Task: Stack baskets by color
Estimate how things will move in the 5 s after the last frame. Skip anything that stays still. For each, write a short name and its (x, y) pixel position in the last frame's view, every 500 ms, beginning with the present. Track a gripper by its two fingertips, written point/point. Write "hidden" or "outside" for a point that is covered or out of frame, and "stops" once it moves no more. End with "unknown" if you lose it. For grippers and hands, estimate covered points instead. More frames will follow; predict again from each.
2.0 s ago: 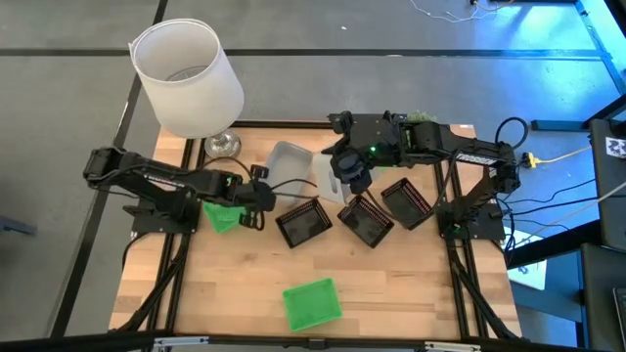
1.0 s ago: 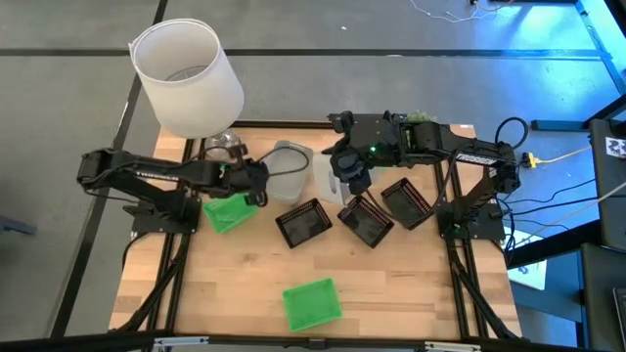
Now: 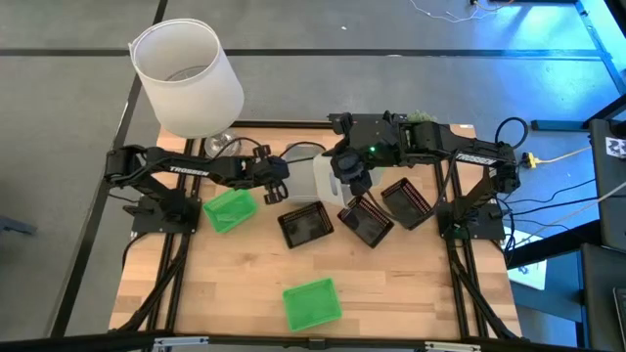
gray plastic basket: (304, 175) (304, 174) (304, 174) (304, 174) (304, 175) (303, 177) (305, 178) (308, 181) (310, 188) stops
gray plastic basket: (344, 177) (341, 173) (320, 155) (315, 151) (313, 151) (315, 153) (317, 154) (319, 159) (318, 168) stops
robot's left gripper: (281, 170)/(282, 175) (278, 167)/(280, 172) (267, 163)/(269, 168) stops
robot's right gripper: (324, 156)/(324, 156) (322, 157)/(322, 157) (301, 158)/(301, 158) (294, 166)/(294, 166) (298, 170)/(297, 170) (299, 170)/(297, 169) (300, 168)/(300, 168) (302, 186)/(302, 186) (302, 192)/(299, 192) (301, 186)/(297, 186) (304, 157)/(303, 151)

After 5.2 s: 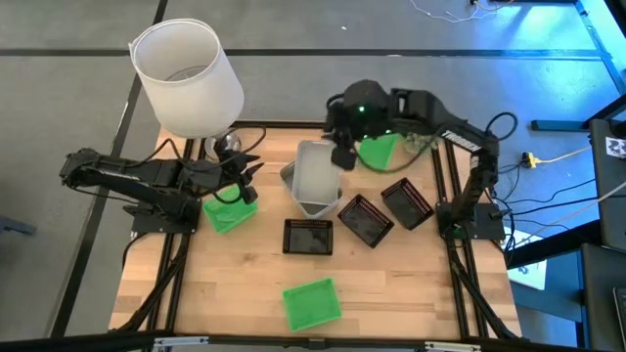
gray plastic basket: (317, 172) (317, 172) (318, 174) (320, 177) (321, 180) (322, 181) (322, 182) (322, 182) (322, 182) (322, 182) (330, 182)
robot's left gripper: (262, 157)/(265, 162) (270, 160)/(272, 165) (287, 162)/(289, 166) (296, 166)/(298, 171) (299, 175)/(300, 180) (299, 174)/(300, 179) (298, 174)/(300, 179) (298, 173)/(300, 178) (298, 173)/(300, 178) (298, 169)/(299, 175) (295, 163)/(297, 169)
robot's right gripper: (322, 138)/(323, 133) (345, 123)/(349, 120) (348, 142)/(351, 139) (337, 143)/(339, 140) (330, 146)/(332, 142) (331, 146)/(332, 143) (328, 140)/(329, 136) (329, 153)/(329, 144) (331, 156)/(331, 146) (330, 155)/(330, 150) (325, 146)/(325, 146)

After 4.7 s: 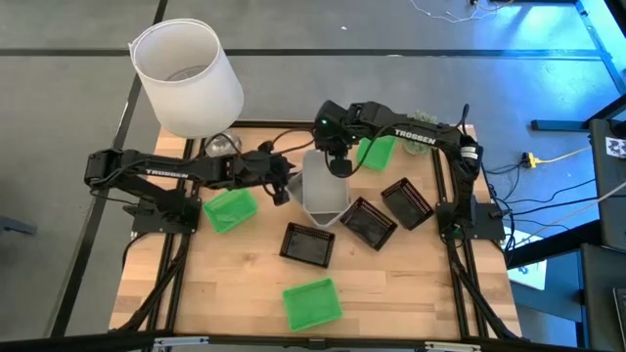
gray plastic basket: (319, 197) (319, 197) (319, 197) (318, 195) (316, 194) (309, 190) (304, 186) (310, 185) (315, 185) stops
gray plastic basket: (326, 182) (333, 182) (338, 184) (336, 184) (334, 184) (327, 181) (320, 179) stops
robot's left gripper: (296, 167)/(298, 172) (293, 161)/(295, 167) (285, 151)/(287, 156) (278, 145)/(281, 150) (278, 145)/(280, 150) (278, 145)/(280, 150) (278, 145)/(280, 150) (275, 143)/(278, 148) (275, 142)/(278, 148) (274, 151)/(276, 157) (283, 168)/(283, 174)
robot's right gripper: (328, 151)/(328, 151) (325, 147)/(325, 147) (322, 152)/(322, 151) (317, 158)/(317, 158) (313, 155)/(313, 155) (308, 151)/(308, 151) (300, 141)/(300, 141) (301, 151)/(301, 151) (298, 154)/(296, 151) (308, 151)/(304, 144) (336, 153)/(333, 146)

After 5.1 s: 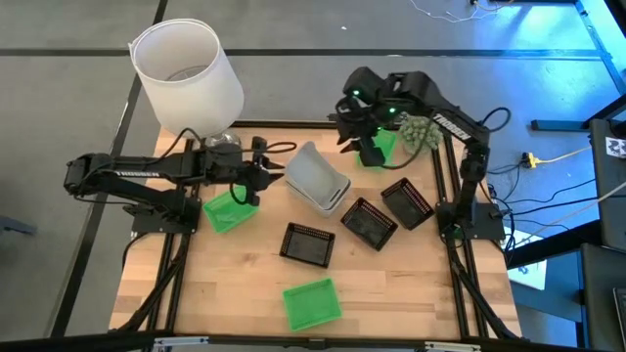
gray plastic basket: (316, 185) (316, 185) (317, 186) (317, 186) (321, 178) (326, 174) stops
gray plastic basket: (317, 176) (317, 176) (318, 177) (318, 177) (321, 170) (332, 163) (335, 164) (332, 168) stops
robot's left gripper: (285, 168)/(284, 173) (288, 164)/(286, 169) (291, 176)/(288, 181) (291, 174)/(288, 179) (290, 169)/(289, 171) (300, 168)/(300, 168) (304, 171)/(304, 171) (301, 169)/(301, 169) (300, 178)/(300, 178) (309, 168)/(308, 171) (305, 156)/(305, 158)
robot's right gripper: (341, 153)/(338, 145) (352, 145)/(350, 137) (358, 143)/(355, 136) (359, 142)/(357, 135) (359, 142)/(357, 135) (359, 142)/(357, 135) (373, 139)/(370, 131) (381, 137)/(378, 129) stops

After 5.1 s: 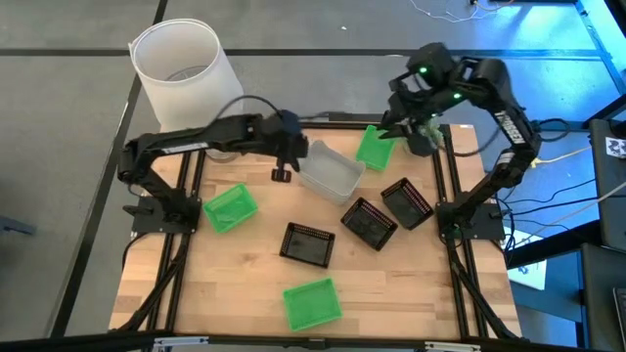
gray plastic basket: (330, 175) (322, 173) (315, 171) (305, 168) (290, 162) stops
gray plastic basket: (332, 169) (324, 167) (316, 165) (306, 162) (290, 156) stops
robot's left gripper: (303, 151)/(303, 154) (284, 129)/(284, 132) (275, 121)/(276, 124) (276, 122)/(277, 125) (276, 122)/(277, 125) (272, 124)/(273, 127) (270, 126)/(271, 129) (273, 132)/(273, 135) stops
robot's right gripper: (379, 138)/(377, 131) (377, 167)/(377, 167) (363, 182)/(363, 182) (333, 172)/(333, 172) (320, 151)/(320, 151) (337, 163)/(337, 163) (352, 183)/(351, 182) (358, 192)/(355, 187) (357, 205)/(354, 200) (354, 209)/(350, 205) (351, 211)/(351, 211)

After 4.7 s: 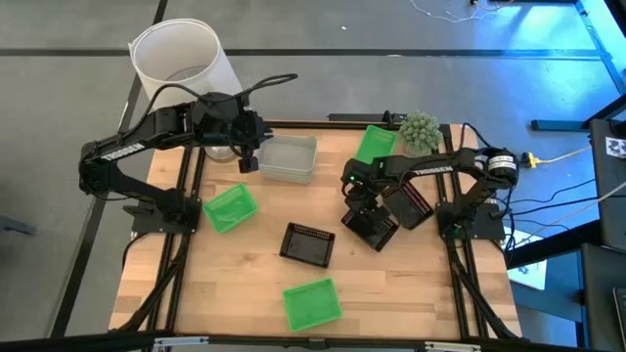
black mesh basket: (370, 225) (382, 220) (394, 214) (406, 205) (398, 207) (391, 208) stops
black mesh basket: (407, 203) (407, 203) (407, 203) (408, 204) (398, 207) (391, 209) stops
robot's left gripper: (273, 132)/(273, 135) (273, 132)/(273, 135) (273, 133)/(274, 136) (273, 133)/(274, 136) (274, 132)/(274, 135) (274, 132)/(274, 135) (274, 132)/(274, 135) (271, 135)/(271, 138) (269, 146)/(269, 149) (267, 154)/(267, 157) (267, 154)/(266, 157)
robot's right gripper: (354, 211)/(351, 207) (353, 209)/(352, 209) (379, 196)/(379, 196) (398, 184)/(398, 184) (391, 187)/(391, 187) (380, 188)/(379, 186) (366, 178)/(366, 176) (337, 197)/(336, 194) (327, 218)/(327, 217) (322, 230)/(321, 224) (320, 235)/(320, 229)

